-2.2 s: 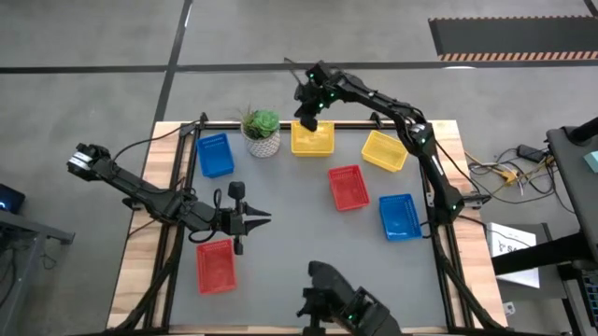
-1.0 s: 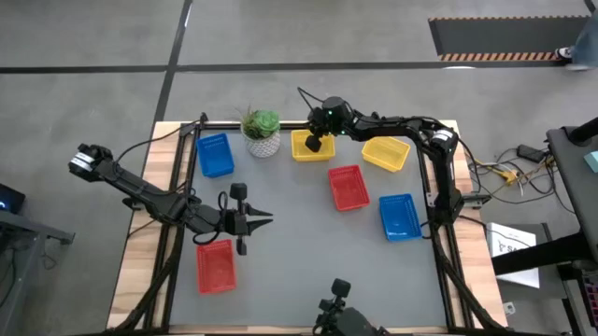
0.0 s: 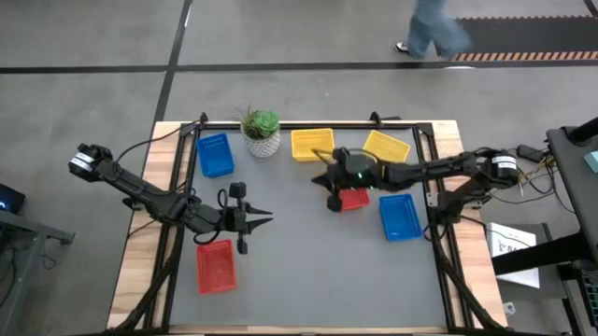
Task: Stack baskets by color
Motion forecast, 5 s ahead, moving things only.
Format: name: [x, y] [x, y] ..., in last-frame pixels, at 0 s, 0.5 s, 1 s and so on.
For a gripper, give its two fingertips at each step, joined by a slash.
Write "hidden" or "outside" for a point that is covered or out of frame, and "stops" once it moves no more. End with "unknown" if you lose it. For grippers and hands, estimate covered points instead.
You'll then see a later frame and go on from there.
robot's left gripper: [272, 214]/[272, 217] [272, 214]/[273, 218] [279, 229]/[279, 232] [279, 231]/[279, 234] [279, 222]/[279, 225] [279, 222]/[280, 225] [283, 219]/[283, 222] [283, 219]/[283, 222] [283, 219]/[283, 222] [284, 218]/[284, 222] [277, 197]/[278, 201]
robot's right gripper: [311, 179]/[311, 179] [313, 206]/[313, 206] [326, 218]/[326, 218] [338, 213]/[338, 213] [339, 195]/[342, 188] [343, 178]/[347, 172] [370, 156]/[375, 151] [374, 162]/[378, 156] [373, 162]/[375, 158] [379, 155]/[379, 155] [385, 138]/[385, 138]

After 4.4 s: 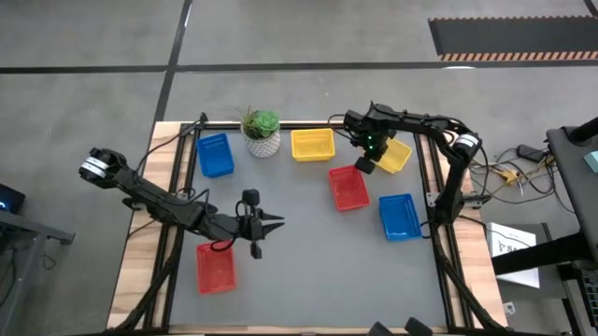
yellow plastic basket: [388, 152] [384, 143] [373, 136] [335, 141] [318, 145] stops
robot's left gripper: [283, 219]/[283, 222] [282, 207]/[283, 210] [267, 188]/[268, 192] [257, 188]/[258, 192] [251, 187]/[252, 191] [250, 186]/[251, 190] [250, 186]/[251, 190] [250, 185]/[251, 188] [249, 184]/[251, 188] [250, 184]/[251, 188] [256, 191]/[258, 195]
robot's right gripper: [375, 159]/[375, 158] [388, 140]/[388, 140] [364, 144]/[364, 144] [328, 149]/[328, 149] [313, 148]/[313, 148] [307, 149]/[307, 149] [307, 152]/[308, 147] [295, 144]/[296, 140] [287, 138]/[287, 138] [286, 145]/[286, 145] [288, 186]/[288, 186]

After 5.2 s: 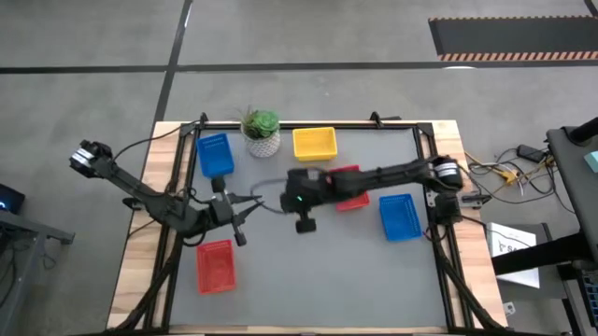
red plastic basket: [216, 267] [216, 267] [216, 267] [216, 267] [216, 267] [215, 267] [216, 266] [216, 265] [214, 265] [225, 256] [270, 240]
robot's left gripper: [261, 196]/[263, 200] [274, 211]/[276, 214] [286, 232]/[286, 235] [262, 253]/[263, 254] [233, 274]/[233, 274] [231, 266]/[236, 268] [227, 262]/[234, 265] [231, 264]/[236, 266] [229, 262]/[234, 264] [234, 261]/[235, 261] [274, 256]/[274, 256]
robot's right gripper: [286, 203]/[286, 203] [297, 214]/[297, 214] [318, 208]/[318, 208] [322, 204]/[322, 204] [323, 204]/[323, 204] stops

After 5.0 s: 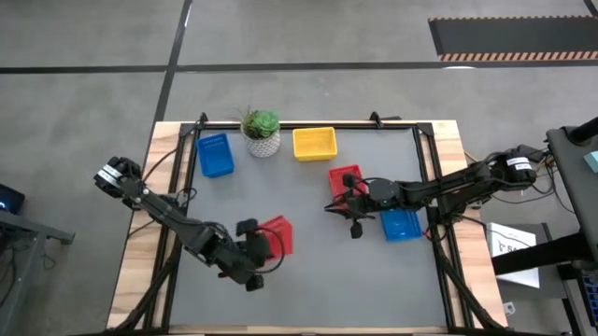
red plastic basket: [270, 240] [299, 251] [302, 259] [303, 251] [304, 244] [305, 237] [303, 230] [301, 223] [301, 211] [323, 189] [342, 180]
robot's left gripper: [274, 256]/[274, 256] [292, 269]/[292, 269] [292, 274]/[292, 274] [294, 260]/[294, 260] [297, 251]/[297, 251] [296, 252]/[296, 252] [298, 249]/[296, 255] [291, 238]/[288, 247] [285, 234]/[282, 244] stops
robot's right gripper: [324, 208]/[324, 207] [325, 223]/[321, 214] [325, 226]/[318, 215] [326, 226]/[319, 215] [315, 236]/[308, 226] [312, 246]/[306, 240] [310, 246]/[310, 246] [315, 245]/[315, 245] [309, 233]/[309, 233] [325, 212]/[325, 212] [344, 201]/[344, 201]

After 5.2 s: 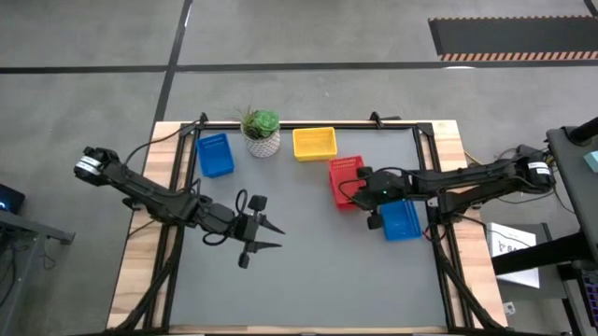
robot's right gripper: [347, 201]/[347, 201] [346, 201]/[346, 201] [347, 201]/[347, 201] [349, 201]/[348, 196] [344, 199]/[344, 189] [335, 201]/[335, 197] [334, 201]/[334, 201] [344, 217]/[344, 217] [383, 237]/[383, 237] [398, 246]/[400, 240] [402, 246]/[404, 236]

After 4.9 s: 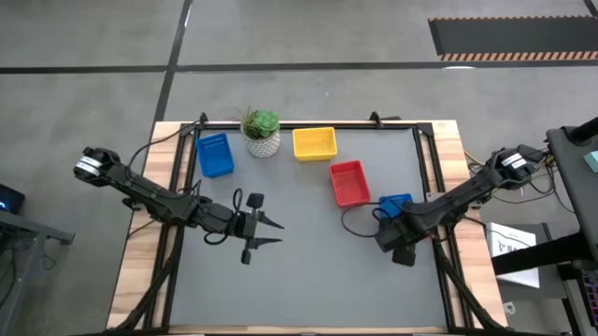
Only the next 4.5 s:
blue plastic basket: [400, 217] [399, 217] [375, 226] [329, 227] [309, 224] stops
robot's left gripper: [284, 229]/[282, 239] [284, 228]/[282, 238] [284, 228]/[282, 238] [285, 231]/[283, 241] [287, 239]/[286, 249] [293, 235]/[292, 244] [306, 235]/[307, 245] [324, 239]/[325, 248] [324, 236]/[326, 245] [323, 241]/[325, 249]
robot's right gripper: [402, 246]/[404, 236] [398, 244]/[398, 241] [370, 253]/[370, 253] [326, 254]/[326, 254] [312, 252]/[309, 248] [322, 247]/[320, 243] [332, 231]/[332, 231] [353, 208]/[353, 208] [364, 203]/[364, 203] [364, 203]/[364, 203]

